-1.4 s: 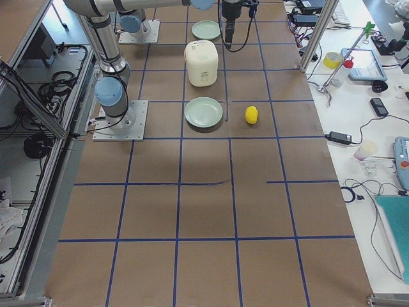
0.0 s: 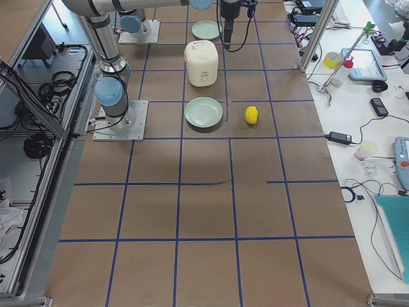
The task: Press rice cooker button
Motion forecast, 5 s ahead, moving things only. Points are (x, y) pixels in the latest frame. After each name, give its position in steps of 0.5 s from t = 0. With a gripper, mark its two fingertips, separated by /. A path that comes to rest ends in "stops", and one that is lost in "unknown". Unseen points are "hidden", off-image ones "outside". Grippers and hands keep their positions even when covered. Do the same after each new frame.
black robot gripper: (226, 49)/(228, 49) (226, 49)/(228, 49) (226, 49)/(228, 49) (223, 49)/(224, 49) (217, 50)/(218, 50) (211, 52)/(212, 52) (204, 54)/(205, 54) (202, 56)/(203, 56) (204, 55)/(205, 55) (210, 53)/(212, 53) (214, 51)/(215, 51)

